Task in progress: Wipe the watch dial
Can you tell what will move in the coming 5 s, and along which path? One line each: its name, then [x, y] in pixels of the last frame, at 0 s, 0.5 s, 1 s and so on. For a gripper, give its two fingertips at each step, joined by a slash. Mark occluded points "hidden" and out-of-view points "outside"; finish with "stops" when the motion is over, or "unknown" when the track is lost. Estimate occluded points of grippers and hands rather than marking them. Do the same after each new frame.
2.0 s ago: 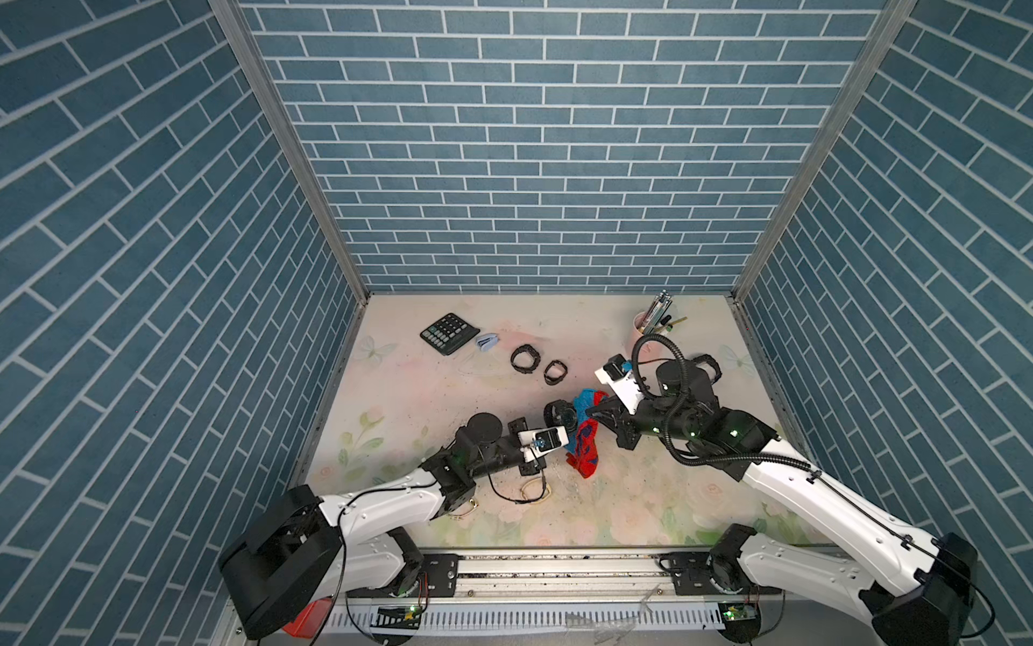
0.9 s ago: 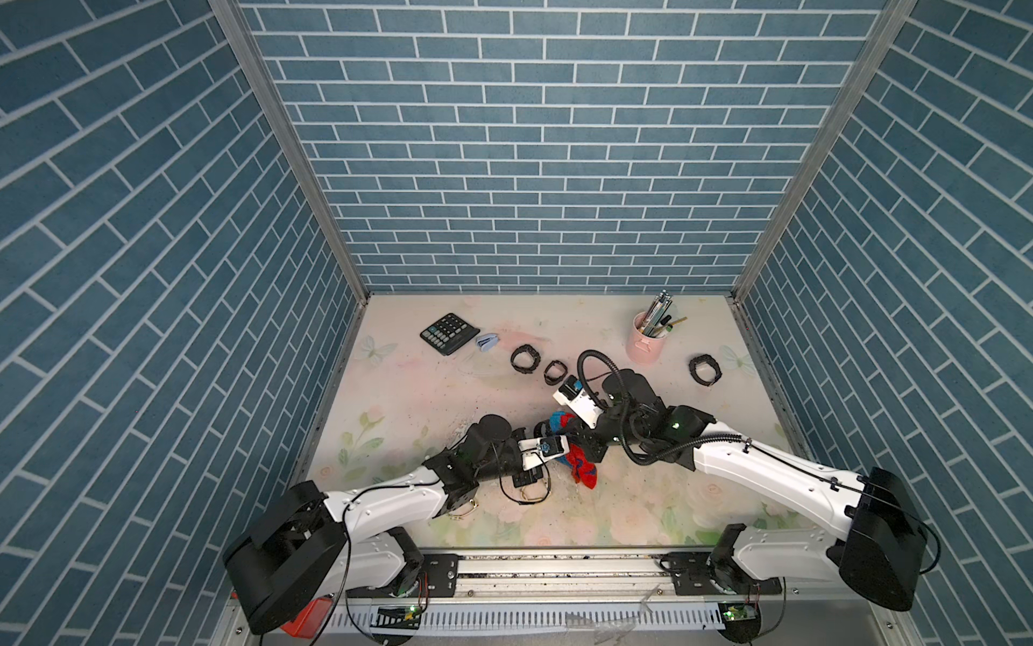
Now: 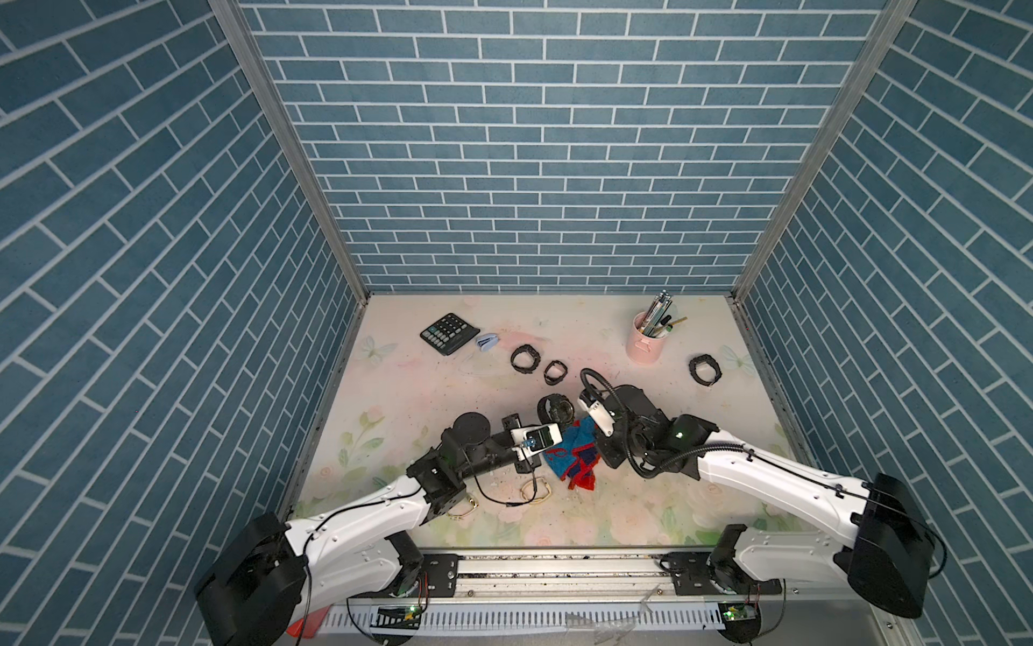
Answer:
red and blue cloth: [573, 455] [617, 430] [625, 425] [626, 425] [623, 427] [621, 429] [620, 429] [621, 429] [621, 428] stops
black watch: [555, 410] [569, 450] [580, 470] [583, 455] [544, 388] hidden hidden hidden [484, 370] stops
left gripper: [547, 420]/[555, 425] [564, 458]/[566, 467] [574, 477]/[573, 488] [576, 465]/[576, 475] [535, 395]/[543, 400] [501, 380]/[508, 385] [484, 370]/[492, 375] [480, 361]/[492, 366] [476, 351]/[492, 358] [479, 362]/[497, 369] [489, 391]/[506, 399]
right gripper: [594, 439]/[592, 446] [650, 420]/[648, 428] [657, 415]/[656, 423] [657, 413]/[655, 422] [651, 418]/[650, 426] [645, 419]/[644, 428] [641, 420]/[639, 428] [642, 418]/[641, 427] [643, 417]/[642, 425] [645, 414]/[643, 422] [646, 409]/[644, 417]

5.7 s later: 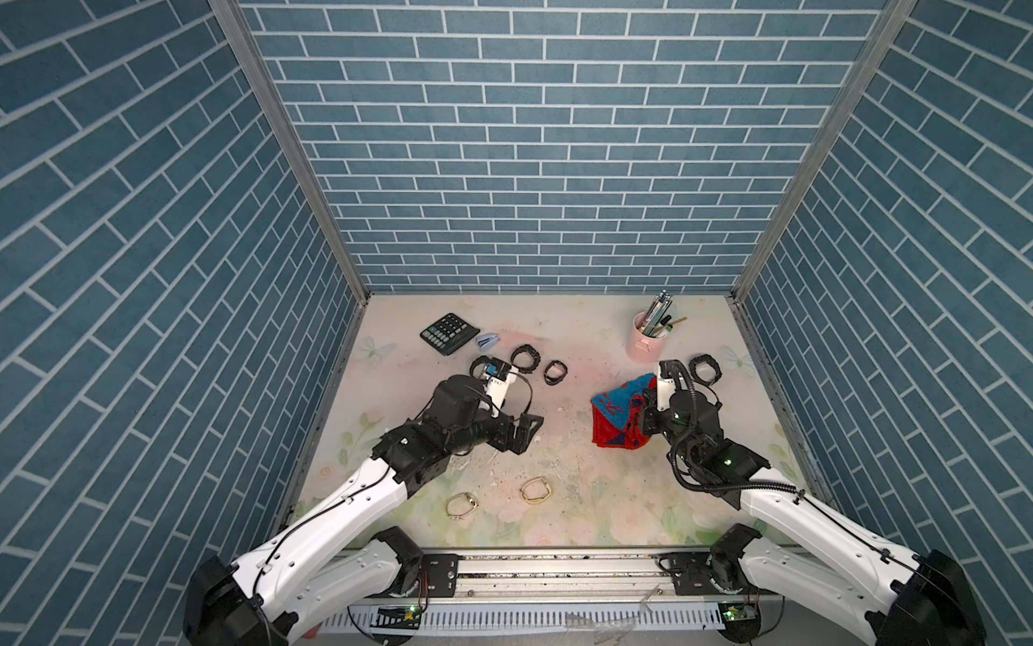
red and blue cloth: [623, 413] [631, 399] [639, 385] [642, 381] [641, 383] [641, 384] [644, 391] [641, 397] [615, 390] [604, 413] [596, 434]
cream watch: [534, 489] hidden hidden hidden hidden hidden hidden [596, 451] [584, 454] [580, 460] [576, 467]
left gripper: [502, 433]/[520, 443] [512, 459]/[529, 469] [522, 485]/[539, 495] [527, 494]/[542, 503] [529, 492]/[541, 500] [531, 489]/[541, 496] [562, 467]/[568, 473] [589, 454]/[592, 462] [582, 457]/[588, 465] [579, 464]/[584, 472] [576, 472]/[579, 480]
right gripper: [647, 402]/[646, 410] [654, 390]/[652, 398] [661, 378]/[659, 386] [664, 373]/[663, 382] [665, 374]/[664, 382] [667, 375]/[665, 383] [663, 383]/[662, 391] [659, 389]/[657, 397] [642, 367]/[640, 375] [623, 403]/[622, 411] [605, 443]/[604, 451]

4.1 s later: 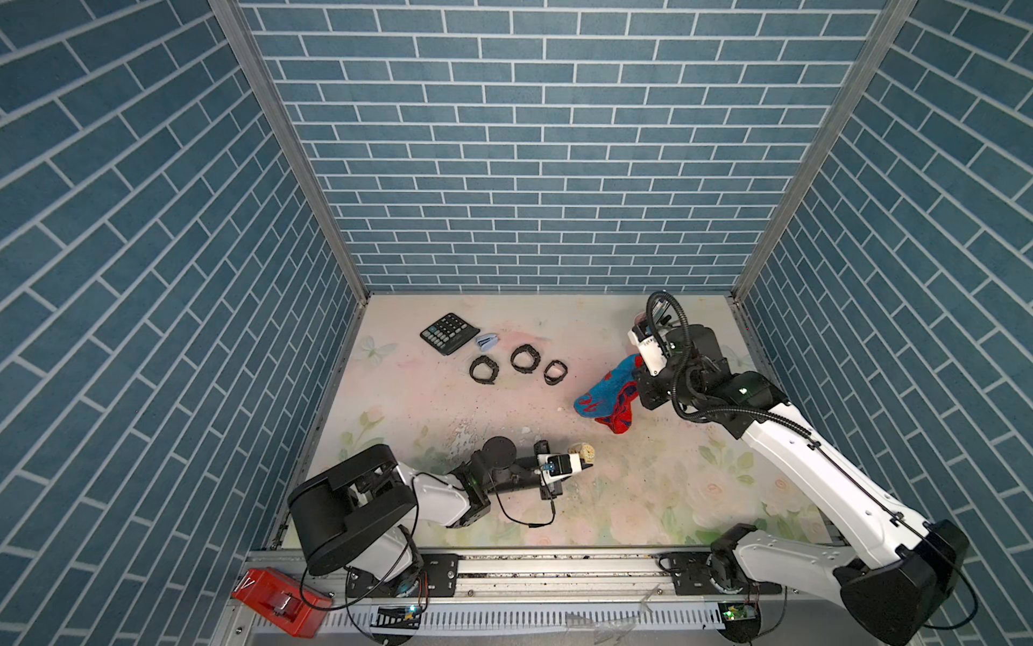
red and blue cloth: [610, 396] [602, 417] [594, 438] [588, 454] [594, 461] [597, 471] [592, 479] [588, 484] [587, 485] [591, 481] [594, 472]
cream watch: [583, 454] [579, 461] [576, 466] [575, 465] [574, 464] [572, 464] [567, 465] [559, 470] [558, 468] [565, 460] [564, 456]
left gripper: [581, 457]/[587, 465] [578, 465]/[583, 473] [576, 471]/[579, 479] [575, 470]/[578, 478] [574, 469]/[577, 477] [572, 469]/[576, 477] [569, 472]/[572, 480] [563, 475]/[566, 484] [561, 473]/[564, 481] [563, 465]/[566, 473] [562, 463]/[566, 471]
right gripper: [638, 371]/[636, 380] [620, 411]/[618, 419] [604, 442]/[602, 450] [598, 441]/[598, 447] [602, 450]/[602, 456] [599, 454]/[599, 460] [585, 456]/[585, 463] [575, 461]/[575, 467] [577, 459]/[578, 465] [596, 451]/[597, 457] [602, 445]/[602, 452]

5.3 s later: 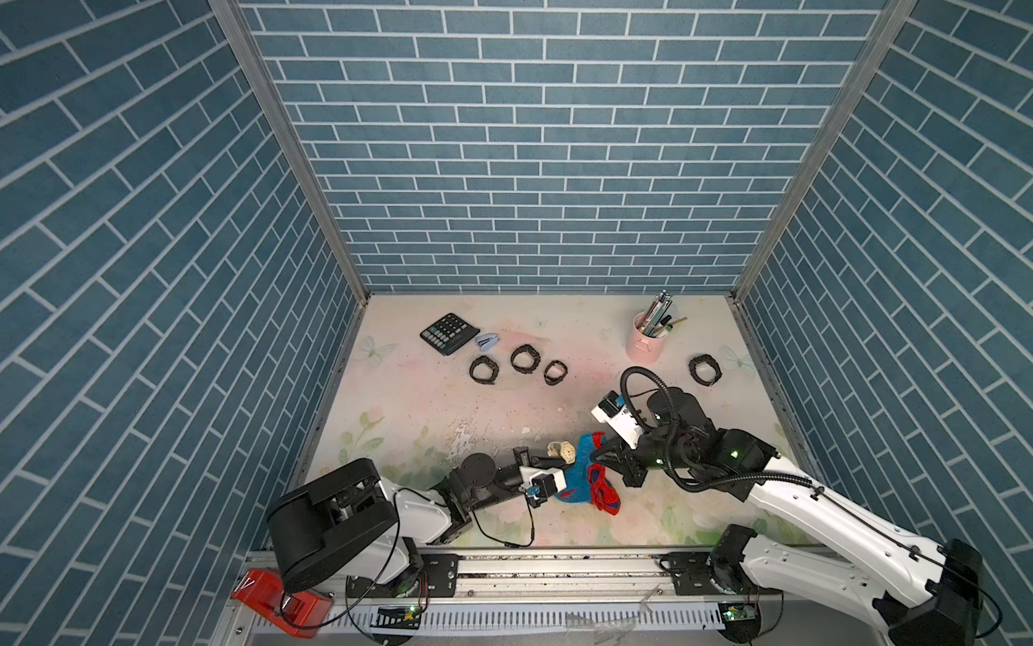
right gripper: [594, 452]/[594, 459] [613, 430]/[613, 436] [599, 439]/[599, 446] [580, 455]/[580, 461] [570, 459]/[570, 465] [565, 453]/[565, 459] [575, 452]/[575, 458] [607, 439]/[607, 445] [592, 441]/[592, 448] [574, 449]/[574, 456] [566, 450]/[566, 457]

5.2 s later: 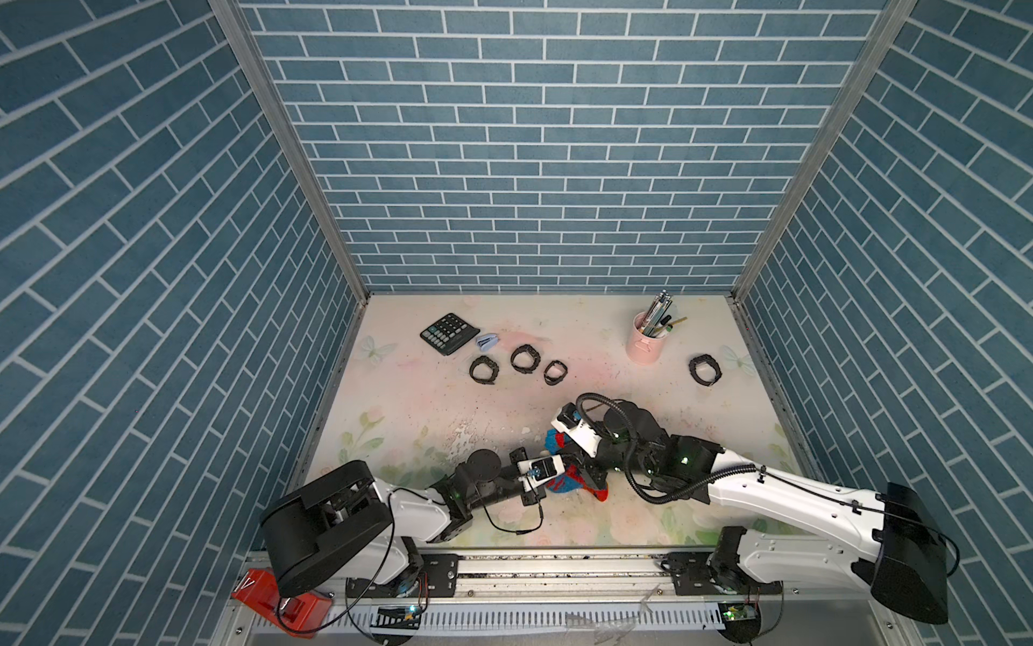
left gripper: [549, 457]/[554, 464] [544, 446]/[550, 453] [553, 443]/[557, 450] [563, 457]/[564, 465] [565, 444]/[566, 453] [540, 391]/[544, 398] [486, 369]/[493, 374] [453, 374]/[460, 378] [441, 378]/[449, 382] [441, 380]/[453, 384] [441, 382]/[456, 387]
right gripper: [563, 451]/[563, 457] [570, 452]/[570, 458] [595, 458]/[595, 464] [615, 459]/[615, 465] [620, 458]/[620, 464] [618, 458]/[618, 464] [617, 458]/[617, 464] [615, 460]/[615, 467] [613, 462]/[613, 468] stops

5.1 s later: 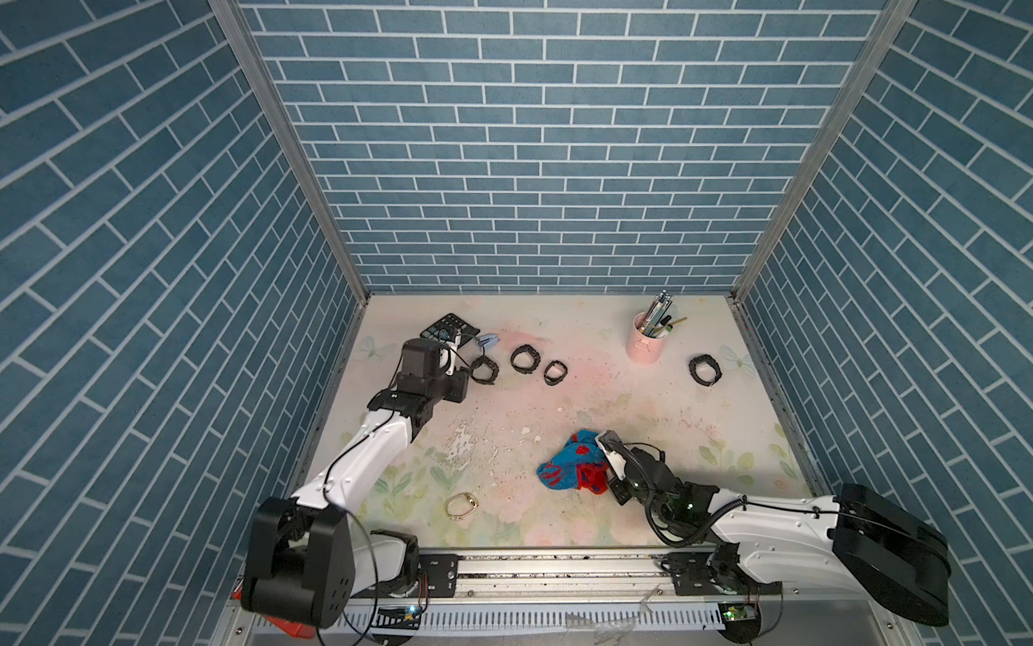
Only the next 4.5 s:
red and blue cloth: [576, 464] [576, 455] [580, 436] [585, 418] [584, 420] [585, 419] [586, 418] [586, 418] [593, 415] [605, 412]
left gripper: [441, 383]/[457, 388] [449, 402]/[466, 407] [456, 441]/[474, 445] [463, 492]/[480, 498] [459, 505]/[475, 514] [462, 506]/[474, 514] [468, 507]/[475, 513] [472, 506]/[479, 511] [491, 491]/[498, 496] [514, 482]/[520, 486]
right gripper: [605, 459]/[605, 465] [603, 438]/[603, 444] [605, 415]/[605, 422] [611, 402]/[611, 408] [612, 404]/[612, 410] [613, 403]/[613, 409] [613, 402]/[613, 409] [613, 402]/[613, 409] [623, 402]/[623, 409] [637, 402]/[637, 409]

